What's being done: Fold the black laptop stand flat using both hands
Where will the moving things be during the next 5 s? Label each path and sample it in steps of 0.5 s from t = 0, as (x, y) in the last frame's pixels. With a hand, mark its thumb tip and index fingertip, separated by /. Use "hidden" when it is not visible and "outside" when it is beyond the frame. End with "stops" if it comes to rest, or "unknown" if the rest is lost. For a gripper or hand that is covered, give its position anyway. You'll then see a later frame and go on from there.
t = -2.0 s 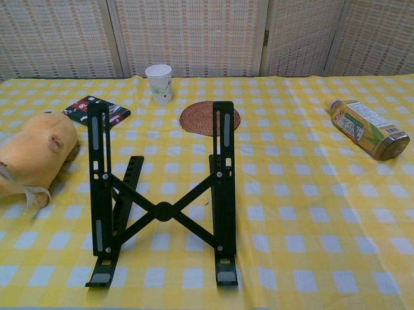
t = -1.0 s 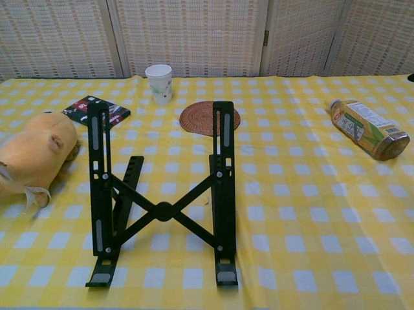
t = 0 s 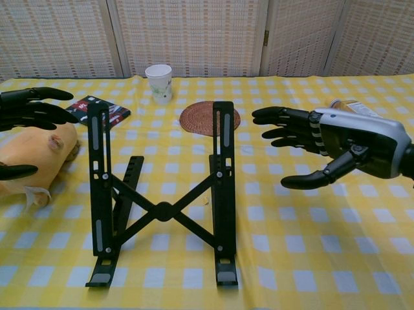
black folding laptop stand: (163, 197) (163, 197) (157, 201) (149, 214) stops
left robot hand: (38, 169)/(73, 97) (49, 172)/(84, 105) (38, 203)/(78, 126) (34, 246)/(72, 181) (64, 266)/(92, 211) (80, 260)/(102, 218) (93, 251)/(109, 223) (94, 244)/(111, 224) (96, 243)/(112, 223) stops
right robot hand: (281, 182)/(252, 114) (237, 165)/(213, 105) (263, 192)/(212, 97) (294, 241)/(215, 114) (298, 250)/(215, 118) (294, 249)/(213, 116) (296, 250)/(214, 115) (293, 250)/(213, 117) (273, 247)/(202, 122) (233, 249)/(177, 141) (234, 254)/(185, 165)

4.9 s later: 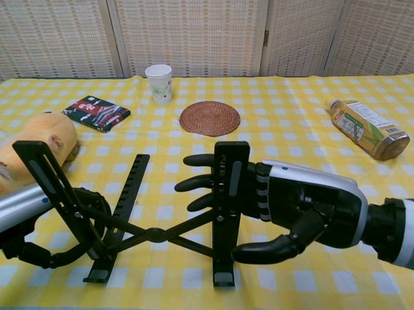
black folding laptop stand: (148, 214) (148, 225) (149, 224) (148, 224) (150, 223) (153, 222) (159, 212) (162, 201) (161, 204) (160, 205) (158, 206)
left robot hand: (94, 240)/(110, 221) (95, 239)/(110, 221) (96, 238)/(111, 221) (96, 239)/(111, 222) (97, 237)/(112, 220) (98, 236)/(113, 220) (100, 234)/(115, 219) (102, 232)/(118, 220) (100, 237)/(117, 222) stops
right robot hand: (232, 254)/(183, 161) (242, 251)/(191, 182) (241, 232)/(204, 180) (266, 272)/(219, 183) (248, 276)/(216, 204) (233, 272)/(211, 215) (219, 251)/(203, 204) (208, 229)/(192, 188) (232, 233)/(222, 190) (242, 243)/(232, 200) (236, 248)/(228, 205)

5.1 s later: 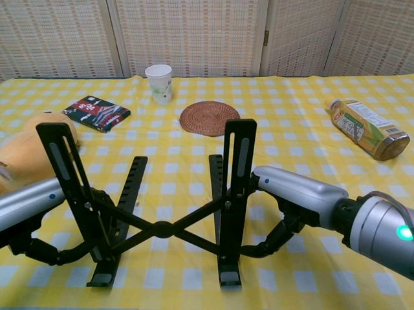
black folding laptop stand: (158, 206) (158, 206) (159, 203) (162, 202) (160, 207) (164, 192) (173, 174) (177, 196) stops
left robot hand: (99, 240)/(115, 223) (100, 236)/(116, 221) (103, 228)/(121, 211) (105, 238)/(130, 204) (97, 236)/(132, 194) (61, 196)/(95, 139) (38, 160)/(70, 103) (60, 158)/(94, 105) (116, 160)/(157, 116) (118, 169)/(158, 123) (107, 169)/(147, 124)
right robot hand: (234, 249)/(226, 205) (230, 245)/(224, 205) (226, 246)/(217, 201) (229, 231)/(197, 178) (221, 212)/(182, 152) (221, 172)/(194, 114) (239, 118)/(225, 68) (246, 116)/(222, 59) (265, 155)/(218, 103) (256, 189)/(203, 132) (249, 181)/(215, 149)

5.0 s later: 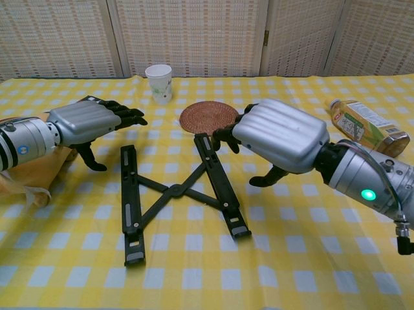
black folding laptop stand: (177, 196) (177, 196) (175, 196) (169, 197) (170, 200) (169, 206) (167, 211) (165, 213) (164, 213) (163, 213) (159, 213)
left robot hand: (107, 169)/(147, 124) (113, 174)/(151, 127) (116, 172)/(152, 130) (121, 172)/(153, 133) (125, 174)/(157, 135) (131, 179)/(164, 138) (125, 178)/(159, 130) (95, 166)/(131, 107) (71, 163)/(107, 101) (62, 166)/(95, 104) (57, 169)/(89, 107)
right robot hand: (249, 181)/(215, 149) (244, 192)/(208, 160) (234, 197)/(197, 172) (228, 201)/(191, 174) (223, 204)/(186, 178) (211, 210)/(173, 184) (201, 220)/(149, 190) (197, 229)/(115, 188) (215, 227)/(127, 209) (209, 228)/(122, 221) (199, 231)/(110, 225)

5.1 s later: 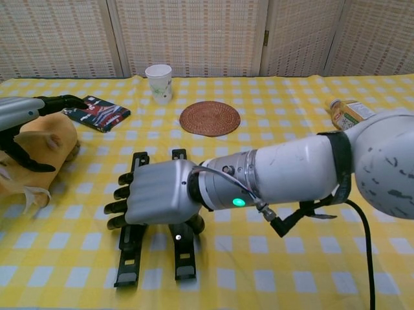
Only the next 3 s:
black folding laptop stand: (158, 213) (155, 213) (162, 212) (171, 212) (176, 216) stops
left robot hand: (56, 169)/(88, 107) (55, 170)/(87, 108) (55, 169)/(87, 107) (54, 166)/(87, 103) (43, 159)/(75, 93) (6, 142)/(32, 71) outside
right robot hand: (197, 232)/(108, 226) (193, 229)/(105, 225) (192, 228)/(125, 223) (196, 223)/(136, 210) (228, 204)/(145, 171) (310, 159)/(243, 92) outside

